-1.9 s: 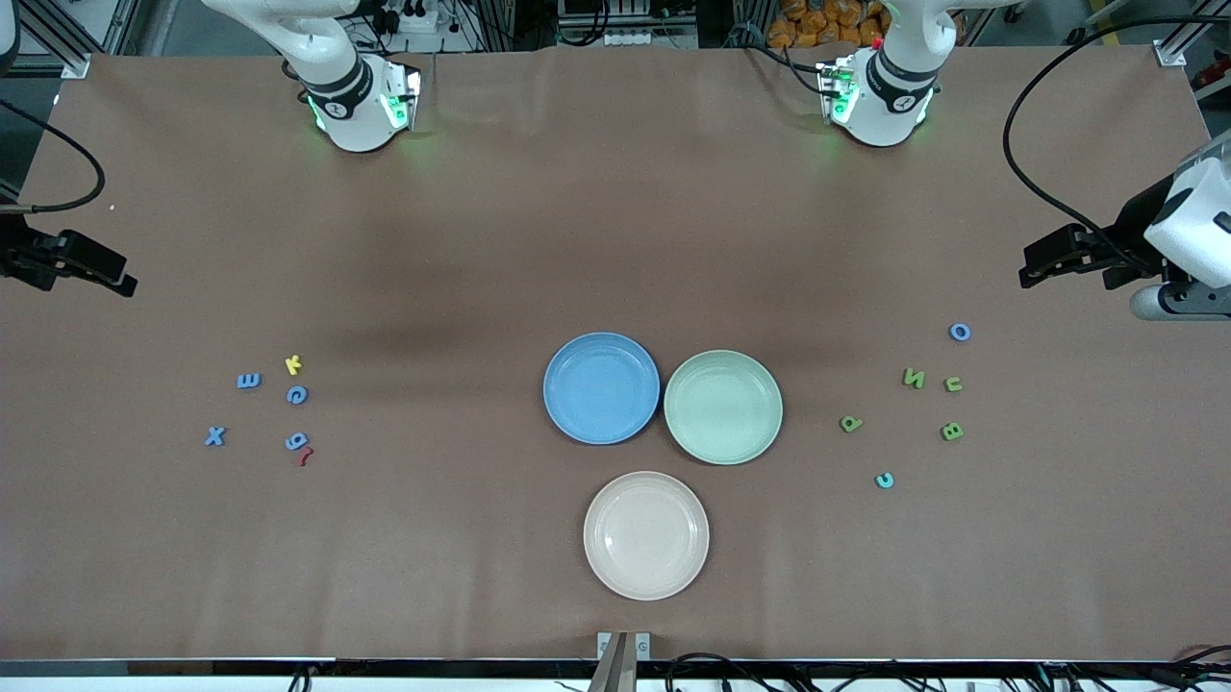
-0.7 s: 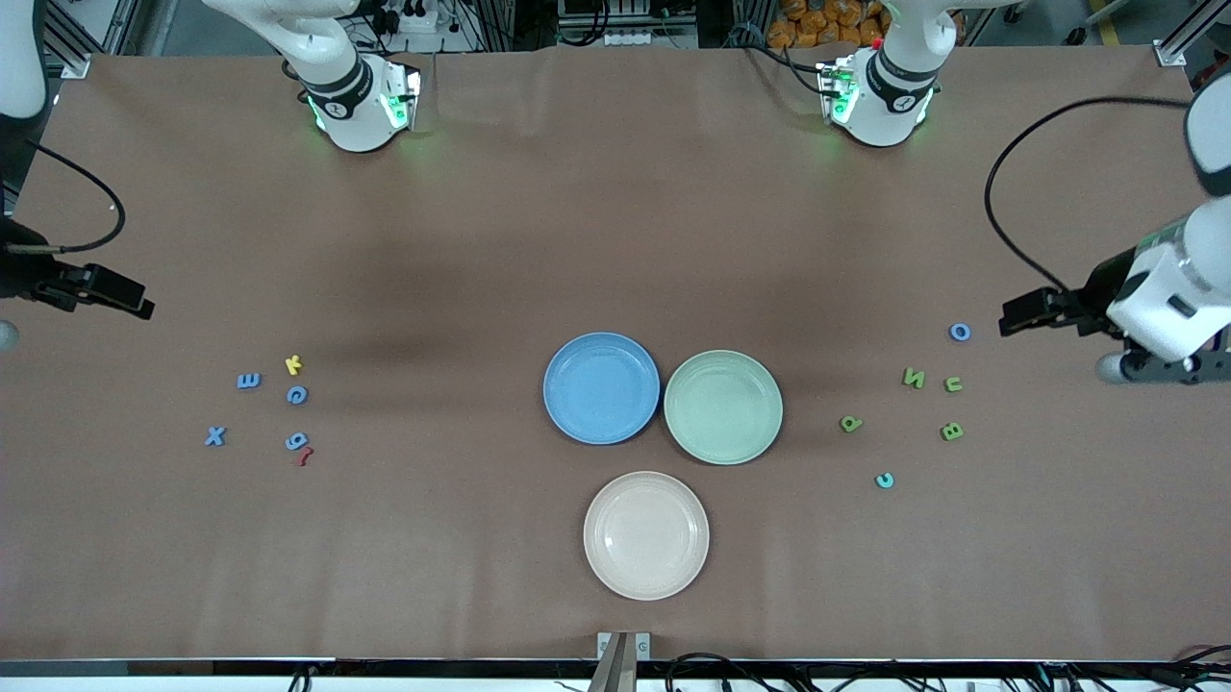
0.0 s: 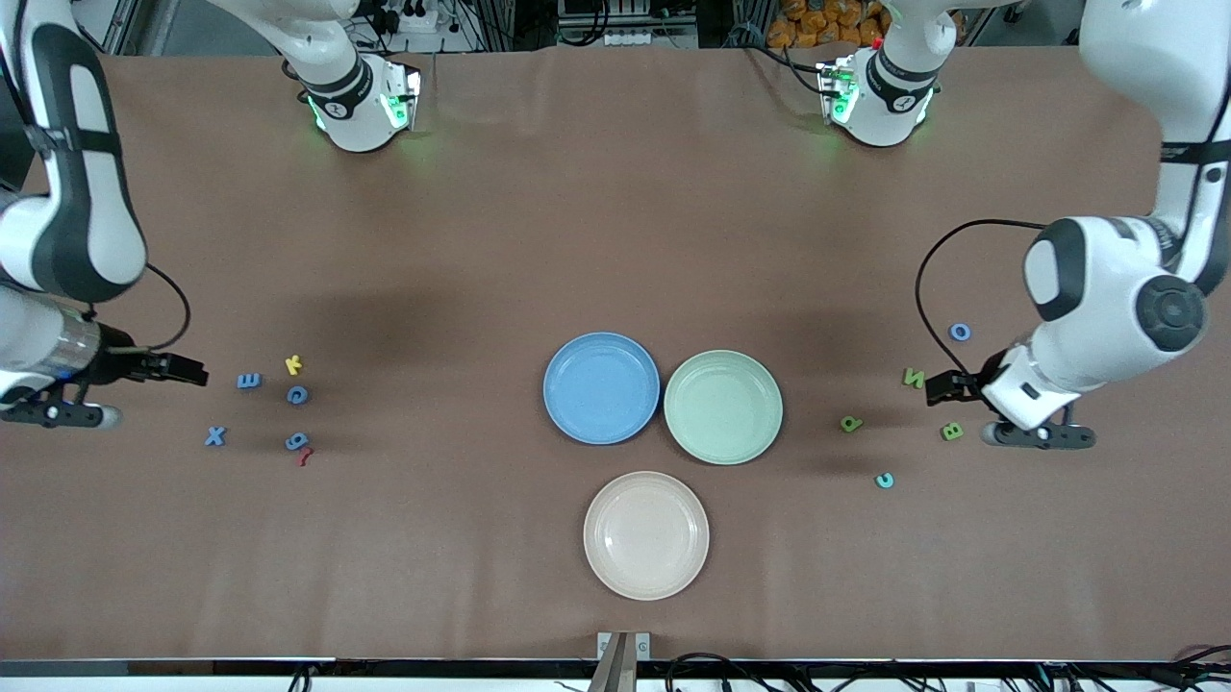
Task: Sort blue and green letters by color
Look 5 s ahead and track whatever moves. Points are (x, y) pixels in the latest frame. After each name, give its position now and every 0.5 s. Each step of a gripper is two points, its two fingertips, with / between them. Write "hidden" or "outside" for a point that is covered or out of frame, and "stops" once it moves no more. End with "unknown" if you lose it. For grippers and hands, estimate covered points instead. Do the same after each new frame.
green letter N: (914, 379) (914, 379) hidden hidden hidden hidden (869, 383) hidden hidden hidden (725, 411)
robot's left gripper: (931, 401)/(987, 404) (895, 375)/(944, 392) (885, 361)/(931, 381) (886, 360)/(930, 380) (902, 371)/(923, 380) (905, 372)/(921, 380) (876, 378)/(894, 383) (808, 373)/(827, 375) (733, 390)/(752, 389) (723, 403)/(773, 399) (803, 406)/(858, 413)
robot's right gripper: (148, 375)/(203, 379) (214, 398)/(265, 401) (243, 404)/(293, 407) (264, 404)/(311, 407) (273, 398)/(320, 400) (282, 397)/(318, 400) (291, 399)/(309, 400) (306, 404)/(324, 404) (380, 414)/(397, 418) (482, 397)/(497, 406) (570, 379)/(585, 394)

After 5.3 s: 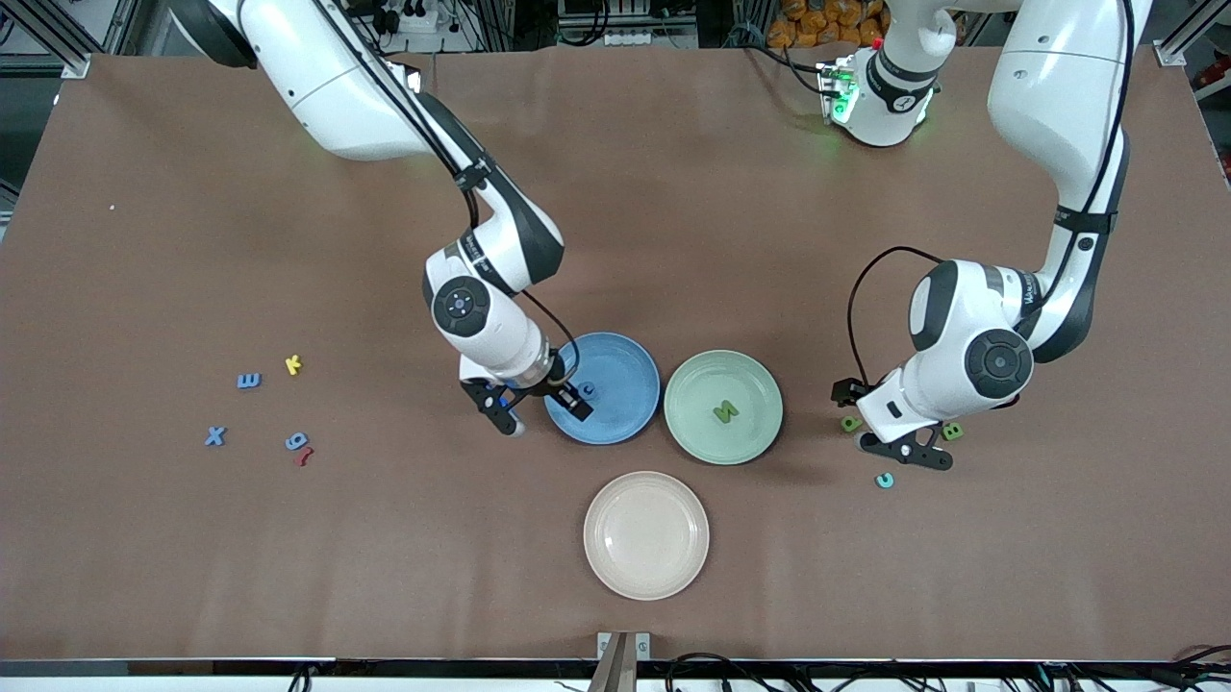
green letter P: (850, 423) (850, 423) (850, 423) (850, 423) (850, 423) hidden hidden hidden hidden hidden (741, 404)
robot's left gripper: (840, 403)/(893, 416) (830, 413)/(881, 426) (830, 416)/(879, 428) (831, 416)/(877, 428) (838, 419)/(866, 426) (834, 419)/(854, 423) (843, 417)/(863, 420) (780, 402)/(801, 402) (737, 387)/(761, 385) (749, 399)/(803, 394) (843, 413)/(898, 411)
robot's right gripper: (559, 381)/(586, 409) (451, 420)/(494, 442) (344, 442)/(392, 444) (272, 454)/(323, 437) (258, 458)/(307, 437) (270, 454)/(318, 432) (277, 450)/(316, 432) (285, 446)/(305, 437) (317, 446)/(337, 438) (397, 436)/(418, 435) (503, 395)/(522, 400)

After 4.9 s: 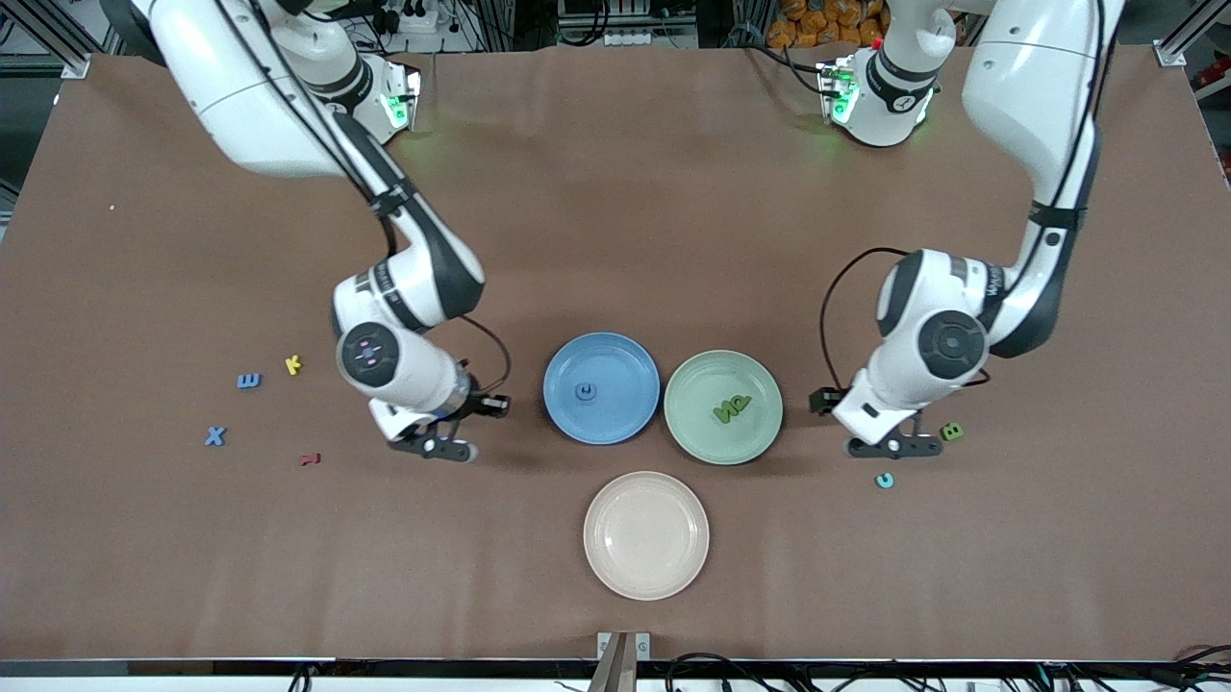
green letter u: hidden hidden hidden hidden hidden (952, 384) (952, 384) hidden hidden hidden (752, 432)
robot's left gripper: (819, 410)/(874, 409) (898, 411)/(953, 412) (931, 398)/(985, 401) (926, 391)/(978, 395) (926, 387)/(975, 391) (943, 385)/(964, 386) (948, 391)/(964, 391) (891, 403)/(907, 401) (785, 394)/(801, 390) (739, 404)/(760, 397) (755, 415)/(806, 402)
robot's right gripper: (476, 409)/(496, 412) (560, 368)/(577, 378) (551, 364)/(590, 391) (465, 413)/(512, 431) (374, 433)/(424, 438) (250, 451)/(303, 446) (190, 452)/(244, 445) (167, 449)/(218, 448) (176, 446)/(225, 450) (192, 437)/(239, 441) (191, 434)/(238, 438)

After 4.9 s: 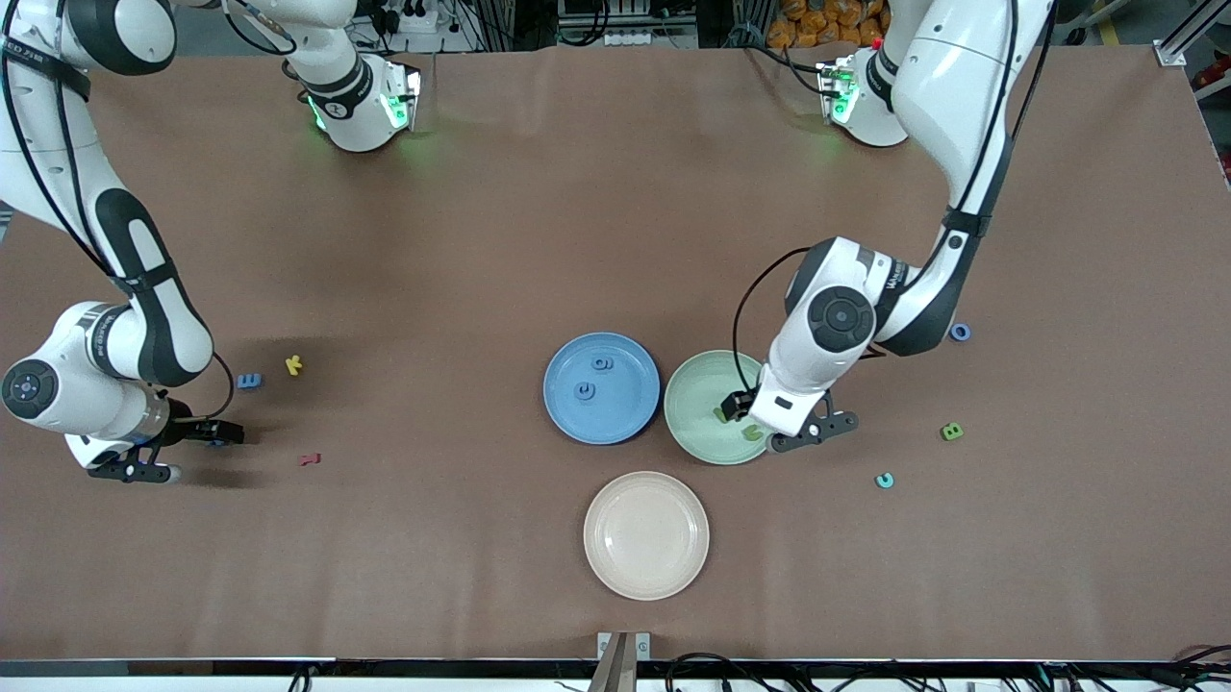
blue letter X: (215, 436) (215, 436) hidden hidden hidden hidden (412, 432) (494, 409) (536, 392) (578, 376) (585, 371)
robot's left gripper: (736, 415)/(784, 400) (826, 424)/(880, 419) (902, 431)/(958, 432) (916, 439)/(971, 442) (926, 436)/(979, 440) (923, 432)/(975, 436) (926, 430)/(971, 434) (941, 434)/(961, 435) (933, 442)/(954, 443) (851, 440)/(871, 437) (760, 418)/(780, 413)
robot's right gripper: (192, 434)/(239, 438) (188, 436)/(235, 441) (203, 439)/(223, 441) (218, 443)/(233, 444) (266, 452)/(282, 453) (320, 449)/(335, 451) (417, 430)/(432, 435) (496, 400)/(511, 407) (540, 379)/(554, 386) (574, 368)/(589, 377) (541, 377)/(583, 402)

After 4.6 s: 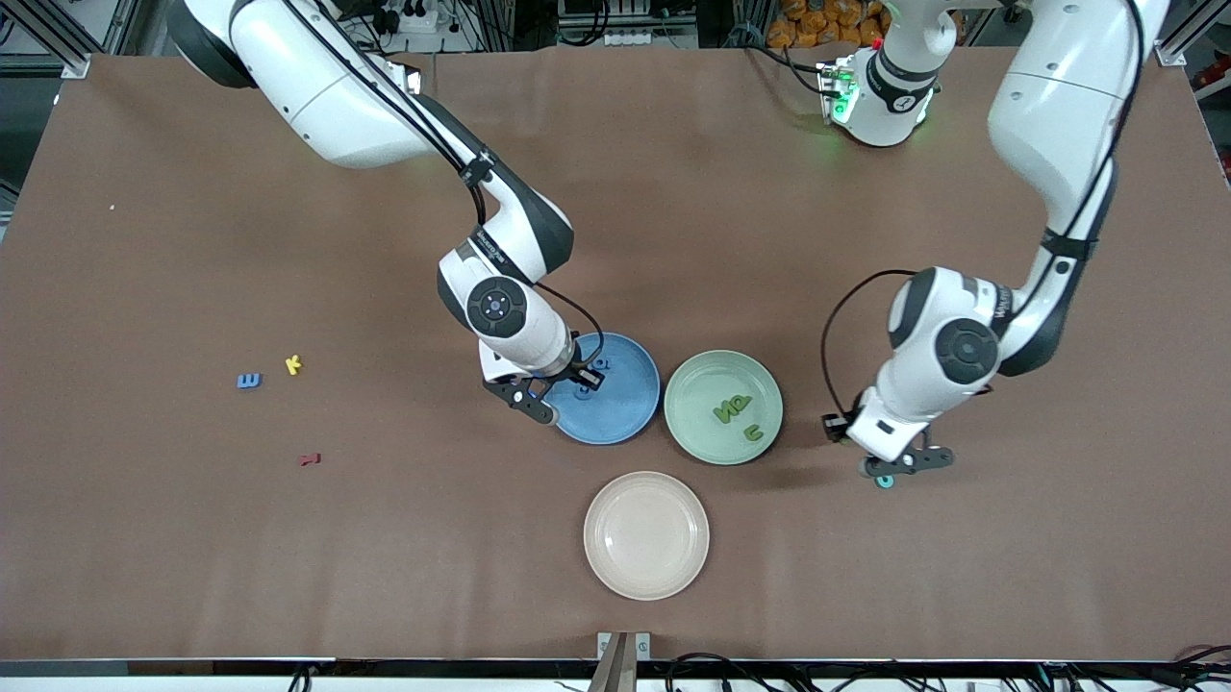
blue letter E: (248, 381) (248, 381) (248, 381) hidden hidden hidden hidden (248, 381) (248, 381) (251, 383) (275, 390)
robot's left gripper: (836, 438)/(856, 435) (751, 414)/(770, 410) (724, 408)/(759, 399) (792, 438)/(843, 429) (886, 451)/(939, 448) (952, 452)/(1007, 448) (979, 403)/(1044, 400) (1011, 337)/(1084, 334) (1044, 278)/(1123, 275) (1048, 233)/(1132, 230) (1041, 220)/(1125, 218)
robot's right gripper: (571, 369)/(590, 380) (533, 383)/(576, 407) (436, 434)/(483, 449) (338, 450)/(390, 456) (314, 435)/(364, 437) (290, 410)/(339, 409) (242, 401)/(292, 395) (224, 386)/(273, 377) (226, 386)/(272, 377) (238, 384)/(260, 380) (262, 391)/(284, 386)

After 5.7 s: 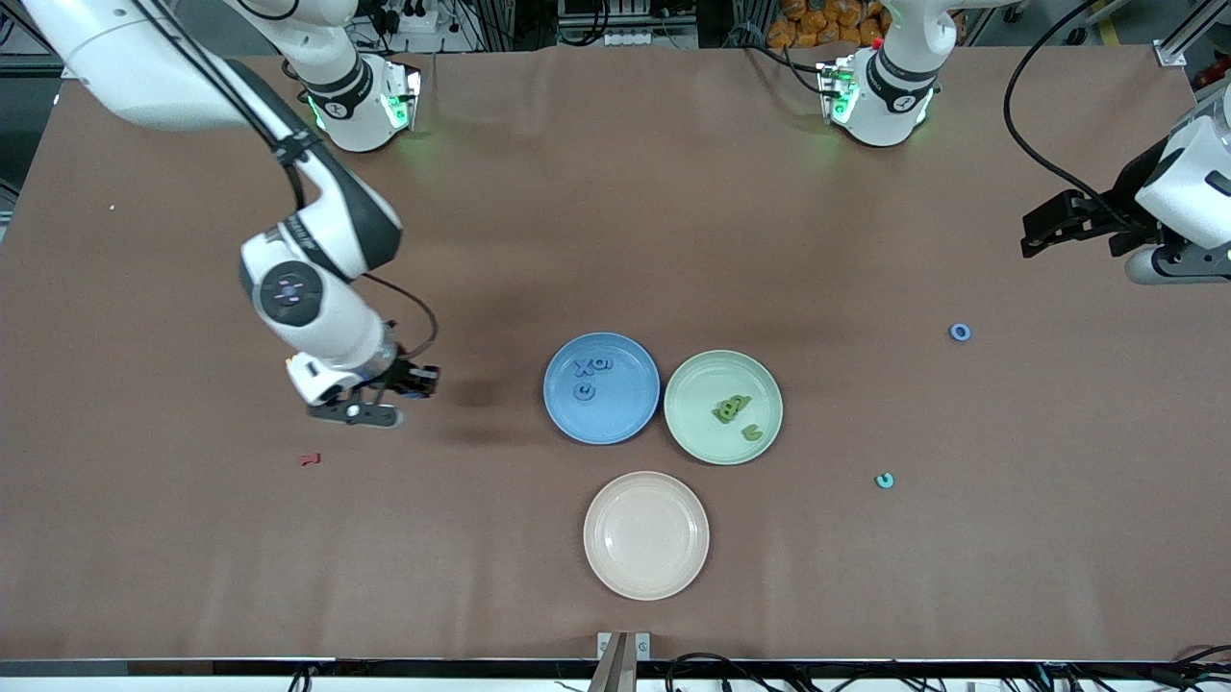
blue letter E: (415, 392) (499, 388) (555, 394) (567, 401) stops
robot's left gripper: (1027, 252)/(1107, 251) (1023, 267)/(1102, 266) (1020, 274)/(1098, 272) (1020, 274)/(1099, 272) (1019, 277)/(1097, 275) stops
robot's right gripper: (407, 389)/(429, 391) (483, 383)/(504, 389) (540, 384)/(560, 392) (566, 389)/(587, 399) (537, 395)/(579, 420) (446, 439)/(492, 459) (317, 462)/(367, 471) (277, 429)/(328, 433) (258, 386)/(310, 389) (245, 377)/(297, 379) (232, 374)/(287, 375)

